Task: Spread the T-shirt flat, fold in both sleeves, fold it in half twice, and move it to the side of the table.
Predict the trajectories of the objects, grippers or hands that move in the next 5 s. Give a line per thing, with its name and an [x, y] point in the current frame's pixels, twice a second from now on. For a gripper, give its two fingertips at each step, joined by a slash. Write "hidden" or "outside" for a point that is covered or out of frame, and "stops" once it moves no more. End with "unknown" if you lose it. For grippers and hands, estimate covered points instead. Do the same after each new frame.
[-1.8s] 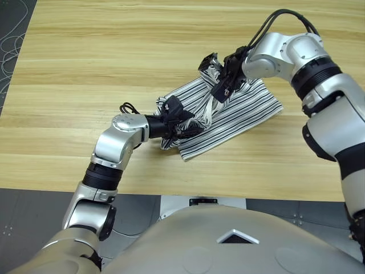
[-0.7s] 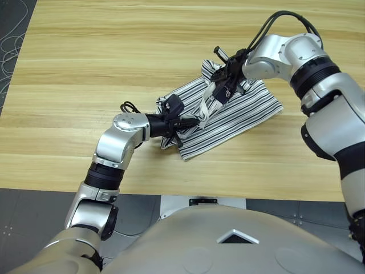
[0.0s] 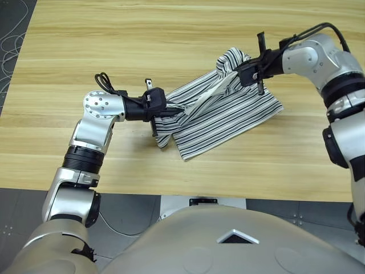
black-and-white striped T-shirt: [219, 107] [209, 121] [209, 136] [210, 146] [202, 124] [202, 119] [202, 115] [202, 114] [201, 112] [205, 127] [208, 138]
left gripper: [184, 108]/[184, 111] [181, 138]/[180, 140] [179, 158]/[177, 160] [179, 171]/[178, 173] [166, 70]/[165, 73] [162, 60]/[162, 63] [163, 60]/[164, 65] [171, 75]/[174, 86] [179, 91]/[183, 106] [186, 120]/[186, 135] [187, 129]/[184, 145]
right gripper: [233, 69]/[234, 71] [237, 117]/[238, 120] [244, 150]/[246, 152] [252, 170]/[253, 173] [230, 77]/[230, 81] [219, 59]/[220, 62] [216, 54]/[216, 61] [225, 71]/[223, 85] [234, 87]/[229, 109] [237, 111]/[237, 133] [236, 129]/[240, 149]

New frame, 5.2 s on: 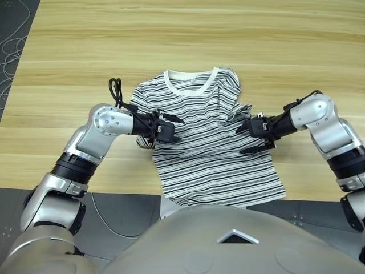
black-and-white striped T-shirt: [208, 139] [208, 138] [210, 136] [220, 127] [216, 121] [212, 118] [218, 115] [215, 116] [214, 116] stops
left gripper: [185, 123]/[182, 139] [189, 101]/[188, 121] [190, 85]/[191, 106] [189, 86]/[191, 106] [185, 82]/[190, 98] [181, 80]/[187, 95] [180, 80]/[186, 95] [179, 79]/[185, 94] [188, 85]/[194, 100] [201, 92]/[205, 107] [205, 98]/[208, 113]
right gripper: [236, 132]/[240, 152] [239, 76]/[236, 101] [225, 71]/[218, 92] [246, 61]/[238, 82] [241, 57]/[233, 78] [244, 63]/[235, 84] [268, 63]/[259, 83] [284, 65]/[275, 86] [278, 61]/[269, 83] [268, 56]/[258, 79] [266, 58]/[257, 81]

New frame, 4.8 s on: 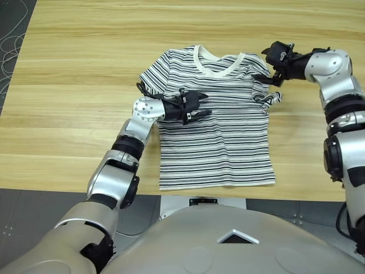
black-and-white striped T-shirt: [213, 116] [210, 116] [212, 119] [214, 122] [214, 122] [214, 122] [216, 123] [218, 124] stops
left gripper: [208, 96]/[212, 111] [200, 100]/[204, 116] [204, 106]/[206, 122] [207, 112]/[209, 127] [182, 39]/[193, 55] [180, 34]/[191, 49] [178, 33]/[190, 47] [177, 32]/[188, 46] [170, 24]/[183, 36] [136, 40]/[149, 43] [130, 74]/[141, 71]
right gripper: [261, 53]/[252, 76] [273, 67]/[265, 89] [285, 41]/[273, 66] [298, 14]/[281, 42] [250, 112]/[246, 134] [252, 119]/[248, 143] [253, 126]/[251, 149] [253, 133]/[255, 154] [271, 77]/[267, 102] [290, 31]/[278, 53] [291, 30]/[276, 48]

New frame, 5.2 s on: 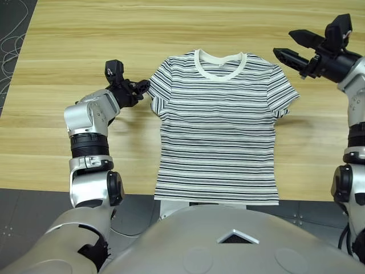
left gripper: [140, 87]/[149, 83] [144, 85]/[152, 79] [152, 84]/[161, 79] [156, 86]/[163, 82] [158, 87]/[163, 85] [160, 86]/[163, 85] [160, 87]/[163, 86] [159, 87]/[161, 86] [167, 75]/[169, 73] [156, 53]/[164, 50] [144, 30]/[158, 27]
right gripper: [289, 33]/[273, 50] [286, 38]/[271, 54] [284, 39]/[269, 55] [284, 37]/[269, 54] [283, 37]/[267, 54] [280, 38]/[265, 55] [275, 41]/[261, 57] [271, 43]/[257, 59] [269, 44]/[255, 61] [273, 44]/[260, 58] [278, 44]/[265, 56]

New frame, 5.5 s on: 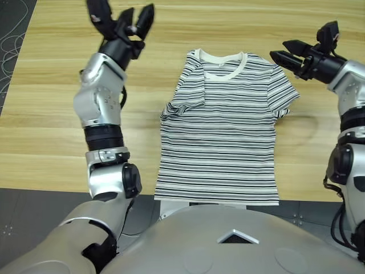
left gripper: [133, 8]/[152, 5] [93, 0]/[115, 0] [89, 0]/[107, 0] [88, 0]/[107, 0] [91, 1]/[110, 0] [95, 2]/[114, 0] [102, 4]/[121, 0] [111, 6]/[129, 1] [122, 9]/[139, 3] [124, 7]/[142, 1] [125, 4]/[142, 0]
right gripper: [282, 43]/[270, 53] [291, 72]/[279, 82] [292, 82]/[279, 90] [286, 82]/[273, 90] [284, 83]/[276, 88] [281, 82]/[276, 85] [269, 77]/[265, 80] [259, 75]/[254, 80] [253, 78]/[244, 88] [246, 77]/[233, 93] [237, 78]/[223, 97]

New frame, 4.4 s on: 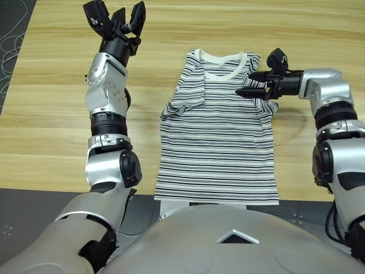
left gripper: [124, 8]/[142, 1] [124, 3]/[141, 0] [129, 7]/[147, 0] [126, 12]/[143, 5] [126, 11]/[143, 4] [127, 11]/[144, 4] [128, 10]/[146, 3] [131, 10]/[148, 3] [131, 14]/[148, 7] [132, 17]/[149, 11] [133, 22]/[150, 15]
right gripper: [248, 77]/[236, 92] [237, 78]/[223, 96] [238, 78]/[225, 98] [282, 51]/[261, 69] [279, 53]/[259, 79] [271, 58]/[255, 89] [266, 62]/[251, 95] [278, 46]/[258, 80] [271, 42]/[251, 76] [271, 39]/[251, 74] [285, 40]/[262, 74]

